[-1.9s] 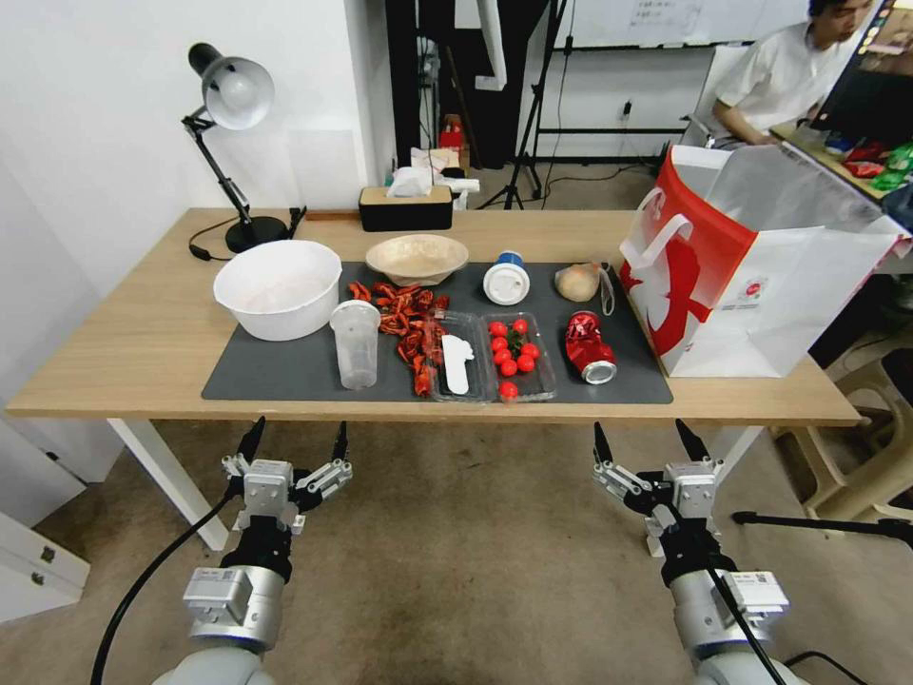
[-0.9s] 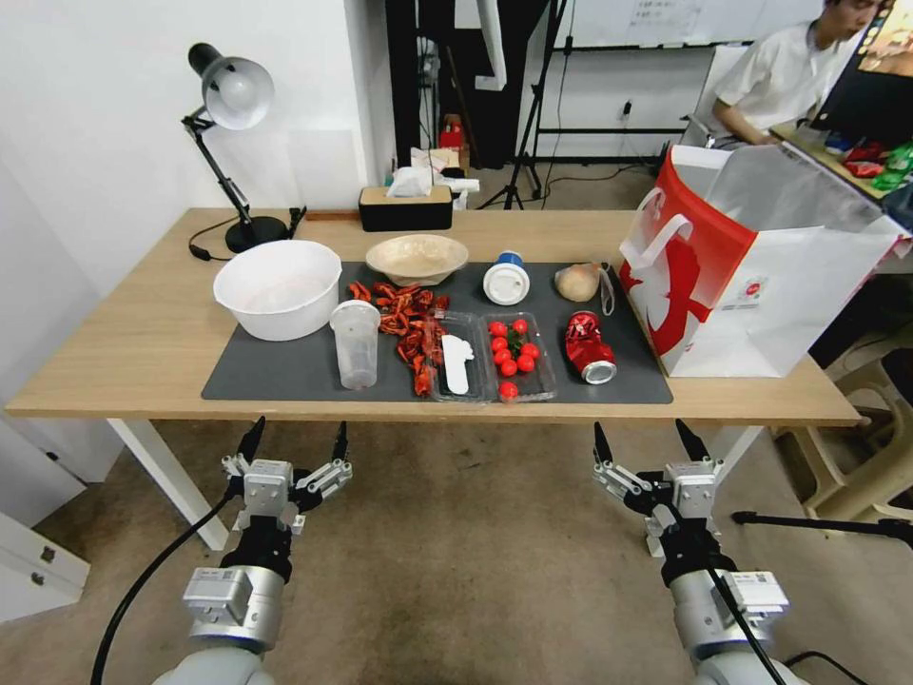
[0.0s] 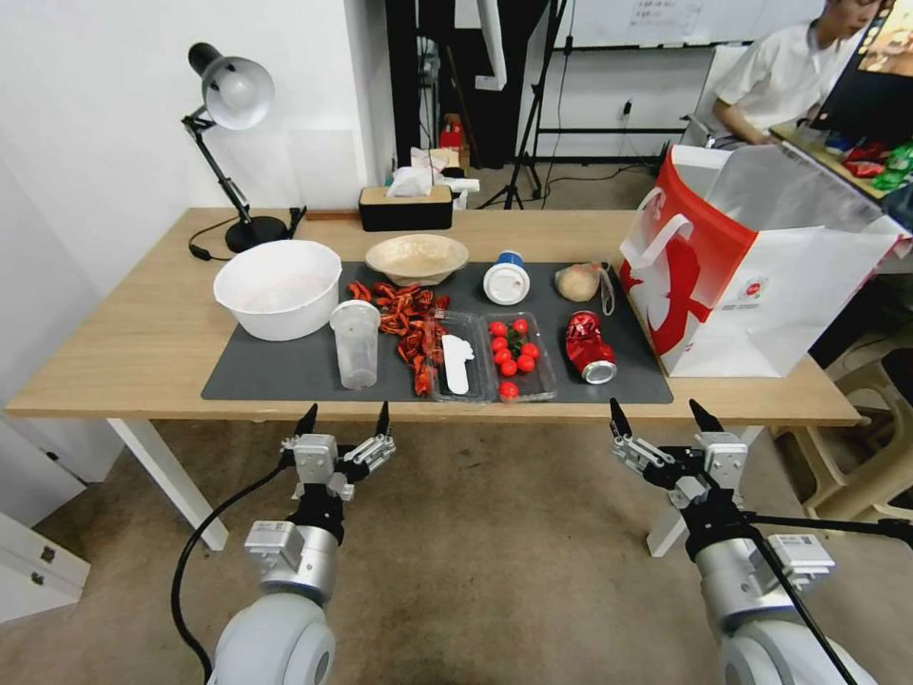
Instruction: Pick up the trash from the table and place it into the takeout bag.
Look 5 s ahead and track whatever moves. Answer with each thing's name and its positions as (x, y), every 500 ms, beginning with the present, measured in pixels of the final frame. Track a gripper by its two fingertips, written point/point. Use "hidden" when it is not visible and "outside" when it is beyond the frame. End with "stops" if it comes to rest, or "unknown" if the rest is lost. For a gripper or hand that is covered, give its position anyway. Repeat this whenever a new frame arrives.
crushed red can: (589, 348) (589, 348) (589, 348) (589, 348) (588, 346) (585, 345) (586, 342) (605, 320) (690, 210) (814, 150) (808, 165)
robot's right gripper: (694, 399)/(618, 397) (641, 388)/(578, 390) (631, 346)/(572, 347) (622, 340)/(568, 337) (624, 350)/(568, 347) (614, 347)/(561, 345) (598, 349)/(569, 348) (613, 315)/(586, 317) (729, 195)/(692, 199) (841, 150)/(800, 146) (823, 175)/(779, 169)

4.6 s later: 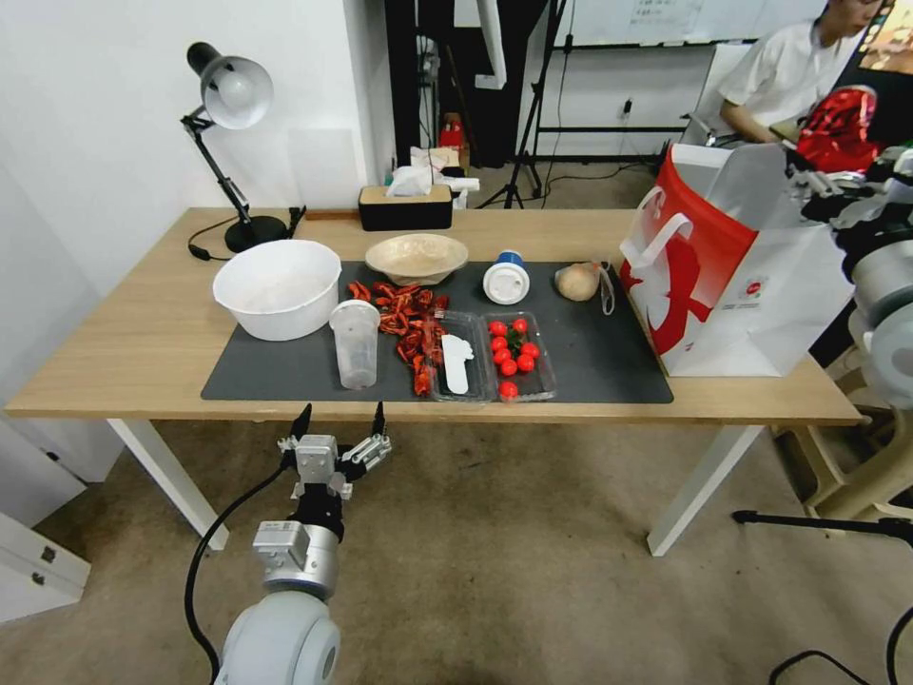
crushed red can: (839, 138) (800, 171) hidden hidden hidden hidden hidden hidden hidden hidden hidden
robot's right gripper: (845, 156)/(806, 152) (821, 177)/(770, 171) (831, 188)/(754, 178) (793, 164)/(719, 160) (695, 256)/(627, 267) (677, 354)/(611, 360) (655, 406)/(592, 410) (656, 419)/(592, 421) (654, 423)/(590, 427) (648, 421)/(584, 425) (621, 364)/(559, 371)

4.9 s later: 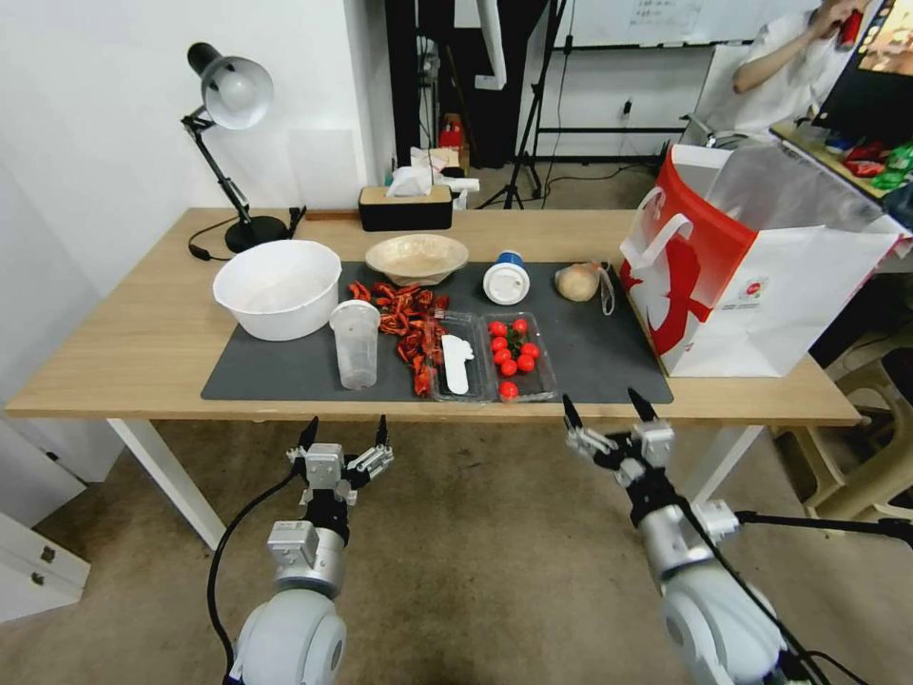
robot's left gripper: (319, 418)/(383, 416) (312, 415)/(376, 412) (298, 416)/(362, 412) (302, 418)/(365, 413) (296, 417)/(359, 412) (303, 419)/(366, 416) (305, 417)/(368, 418) stops
robot's right gripper: (627, 379)/(564, 385) (603, 337)/(546, 345) (598, 310)/(542, 312) (609, 299)/(554, 295) (609, 281)/(557, 276) (608, 277)/(556, 274) (608, 278)/(557, 276) (610, 276)/(559, 275) (614, 279)/(564, 277) (617, 283)/(567, 281) (610, 283)/(576, 281)

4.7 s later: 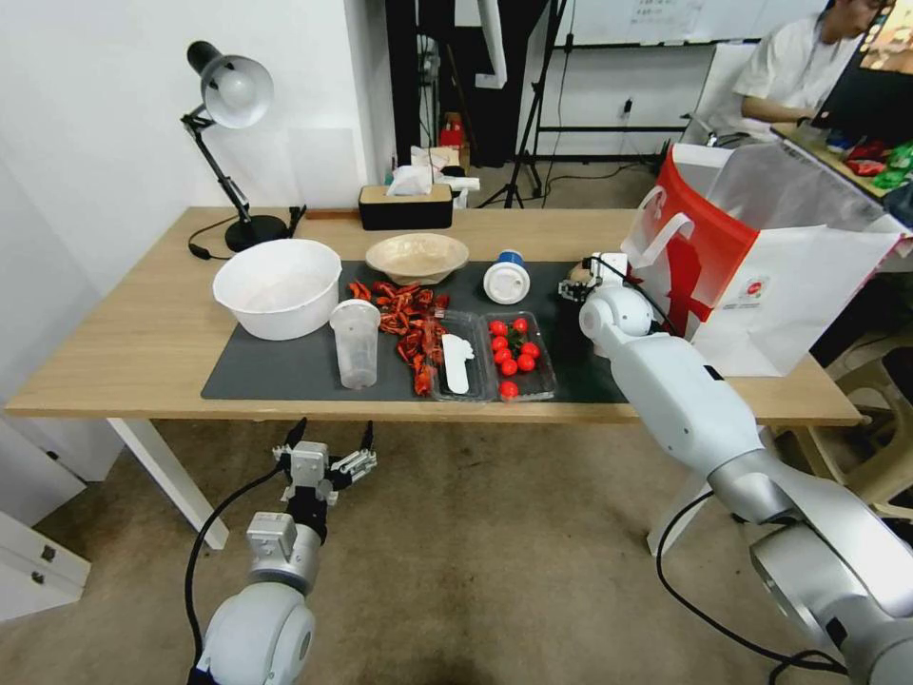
bun in clear plastic bag: (588, 280) (596, 278) (605, 275) (614, 262) (625, 259) (681, 205) (747, 138) (798, 148) (802, 160) hidden hidden
robot's left gripper: (308, 420)/(371, 422) (311, 417)/(374, 421) (314, 419)/(376, 422) (311, 418)/(374, 421) (308, 420)/(371, 423) (313, 420)/(377, 423) (312, 420)/(376, 423) (323, 422)/(387, 425) stops
robot's right gripper: (616, 281)/(570, 279) (604, 284)/(582, 283) (602, 274)/(597, 274) (613, 264)/(608, 264) (621, 271)/(616, 272) (638, 238)/(632, 240) (750, 143)/(743, 144) (807, 163)/(796, 162) (812, 180)/(758, 174) (809, 197)/(730, 187) (810, 177)/(730, 169)

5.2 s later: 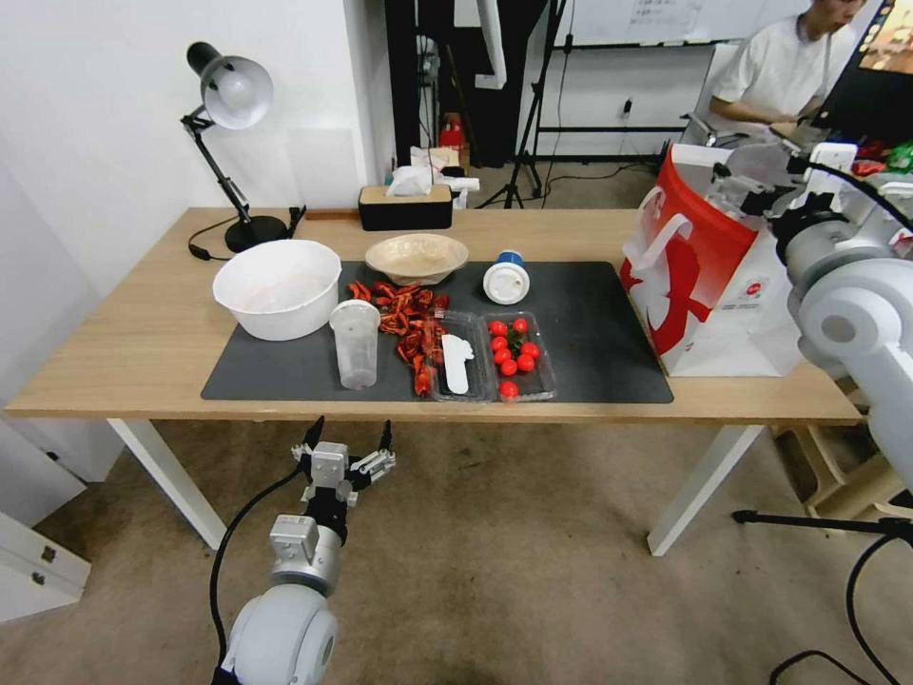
robot's left gripper: (325, 419)/(388, 422) (320, 417)/(382, 419) (304, 419)/(368, 421) (306, 422)/(370, 423) stops
robot's right gripper: (800, 157)/(718, 150) (681, 249)/(610, 258) (644, 365)/(581, 374) (635, 450)/(574, 456) (621, 467)/(563, 472) (625, 464)/(566, 469) (628, 470)/(569, 476) (655, 407)/(591, 409) (666, 394)/(601, 396) (667, 392)/(601, 394) (670, 379)/(603, 380)

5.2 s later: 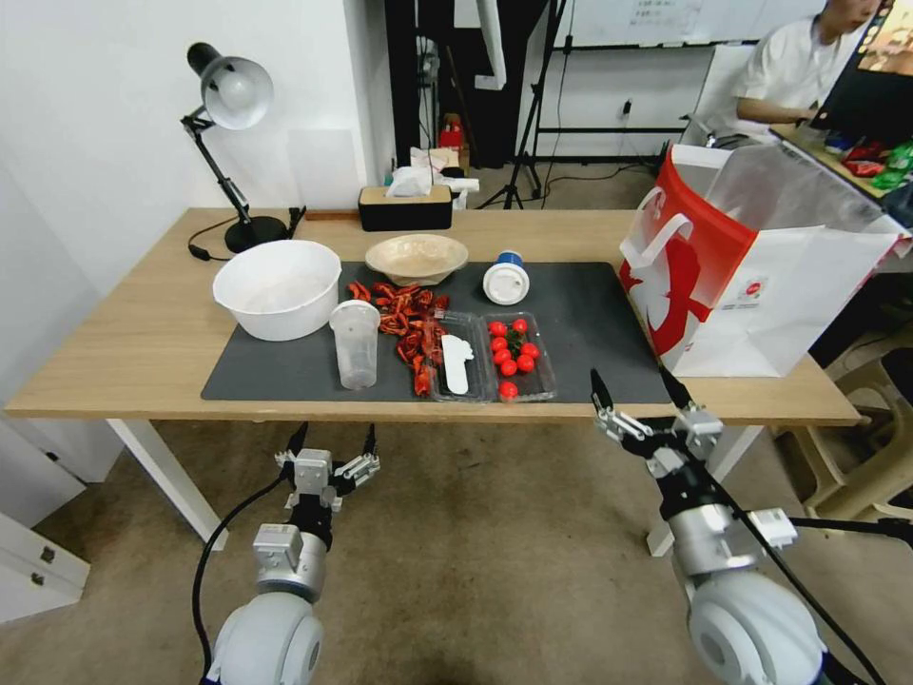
blue paper cup with white lid: (506, 278) (506, 278) (506, 278) (506, 278) (506, 278) (506, 278) hidden hidden hidden hidden (536, 191)
robot's left gripper: (309, 423)/(372, 425) (316, 421)/(379, 423) (313, 423)/(376, 425) (306, 425)/(369, 427) (301, 426)/(364, 427) (294, 426)/(357, 426) (293, 424)/(355, 424) (292, 425)/(355, 425) (290, 424)/(353, 424) (288, 422)/(352, 422) (281, 421)/(345, 420)
robot's right gripper: (660, 360)/(593, 363) (641, 316)/(575, 324) (598, 285)/(540, 293) (543, 256)/(488, 258) (538, 235)/(485, 238) (540, 238)/(488, 241) (531, 261)/(481, 261) (535, 271)/(485, 271) (531, 278)/(491, 277) (542, 260)/(504, 259) (570, 193)/(525, 196)

